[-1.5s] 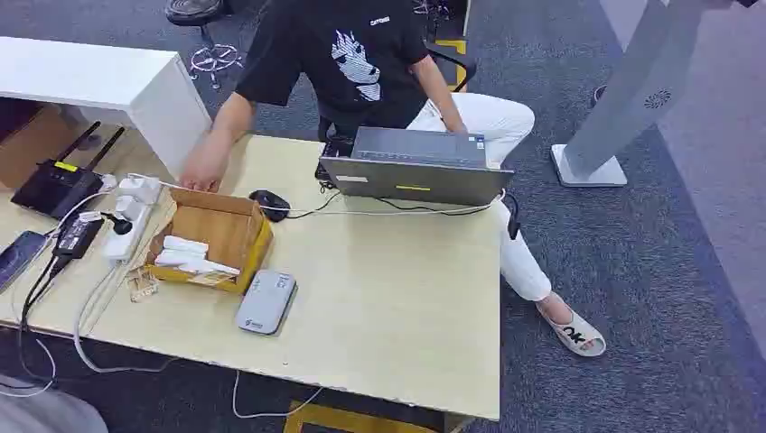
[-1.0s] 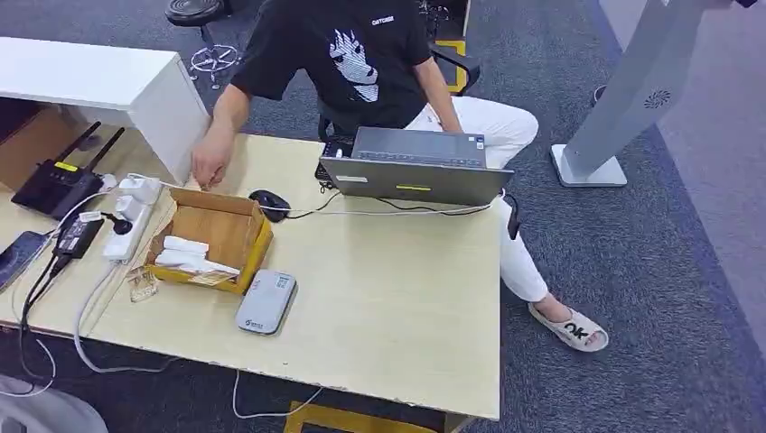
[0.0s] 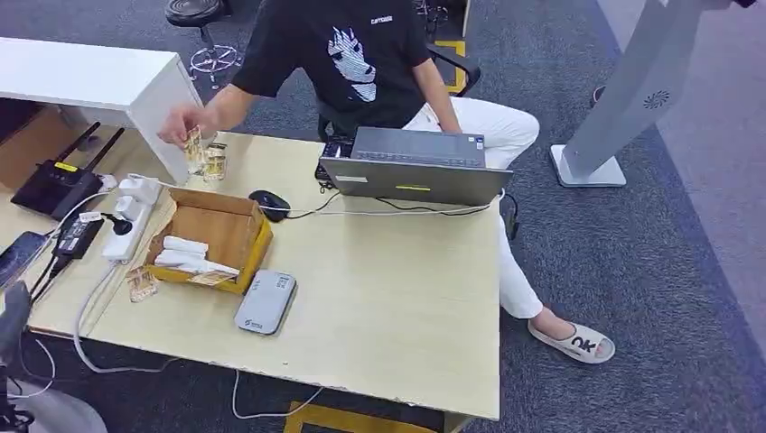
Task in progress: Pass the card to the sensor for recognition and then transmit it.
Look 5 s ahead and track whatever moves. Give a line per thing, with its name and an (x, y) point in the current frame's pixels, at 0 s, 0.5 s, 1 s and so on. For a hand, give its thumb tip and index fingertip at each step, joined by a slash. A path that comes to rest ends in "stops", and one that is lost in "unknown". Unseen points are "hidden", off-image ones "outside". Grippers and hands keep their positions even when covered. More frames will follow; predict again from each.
gold patterned card: (194, 151) (186, 176) (179, 202) (171, 227) (175, 238) (187, 249) (212, 261) (237, 273) (252, 283) (249, 290) (245, 283)
human hand: (196, 132)/(186, 145) (194, 157)/(182, 169) (192, 183)/(178, 193) (190, 208)/(175, 216) (210, 192)/(202, 200) (223, 184)/(218, 192) (225, 187)/(215, 198) (226, 191)/(211, 204) stops
grey robot hand: (26, 321)/(23, 282) (69, 296)/(57, 249) (113, 272)/(91, 216) (156, 248)/(124, 183) (164, 248)/(150, 218) (180, 253)/(177, 243) (207, 264)/(207, 254) (234, 276)/(237, 264) (249, 285)/(253, 273) (246, 291)/(250, 280) (241, 285)/(244, 275)

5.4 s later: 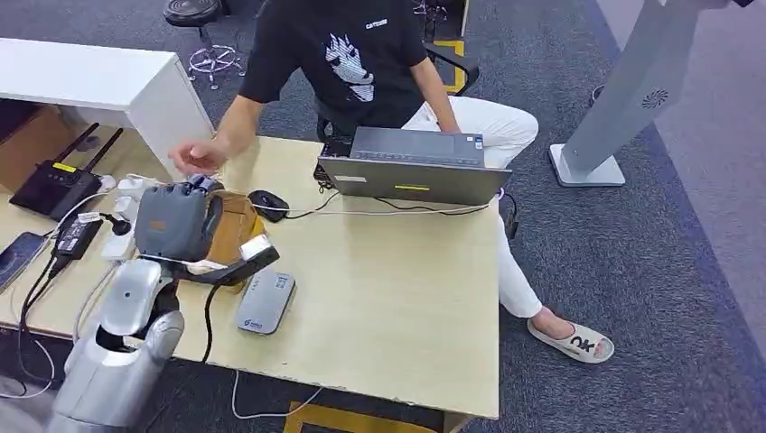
gold patterned card: (218, 190) (206, 154) (235, 150) (264, 146) (291, 144) (288, 148) (291, 159) hidden hidden (296, 179) (296, 179)
human hand: (197, 154)/(172, 159) (189, 144)/(209, 219) (226, 144)/(244, 198) (263, 145)/(278, 178) (298, 147)/(312, 160) (305, 152)/(306, 172) (306, 157)/(302, 173) (304, 172)/(305, 184) (305, 178)/(304, 189) (272, 171)/(259, 179) (243, 196)/(225, 202)
grey robot hand: (218, 197)/(217, 184) (194, 159)/(194, 147) (193, 171)/(182, 136) (192, 183)/(171, 125) (191, 194)/(164, 126) (176, 240)/(160, 167) (180, 314)/(174, 241) (184, 334)/(181, 262) (185, 331)/(185, 260) (185, 319)/(187, 252) (186, 310)/(187, 244)

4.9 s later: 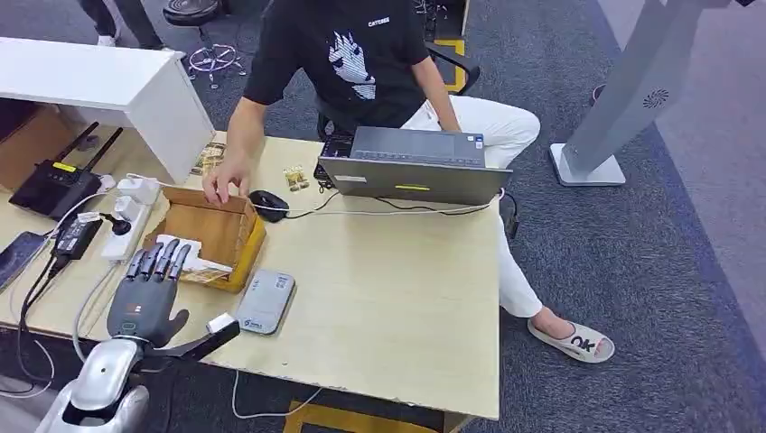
gold patterned card: (205, 276) (205, 276) (199, 281) (195, 283) (197, 275) (192, 265) (171, 231) (135, 174) (138, 165) (183, 174) (293, 172)
human hand: (243, 196)/(225, 202) (241, 196)/(225, 202) (235, 200)/(220, 207) (232, 202)/(218, 208) (232, 202)/(218, 208) (232, 202)/(218, 208) (224, 191)/(207, 196) (191, 165)/(175, 177) (126, 155)/(136, 192) (164, 159)/(185, 175) (291, 157)/(296, 172)
grey robot hand: (186, 311)/(187, 245) (187, 305)/(188, 240) (190, 300)/(189, 237) (196, 291)/(195, 240) (195, 274)/(195, 260) (191, 266)/(190, 252) (168, 236)/(166, 223) (127, 183)/(124, 170) (130, 173)/(122, 148) (166, 181)/(134, 110) (180, 181)/(135, 103)

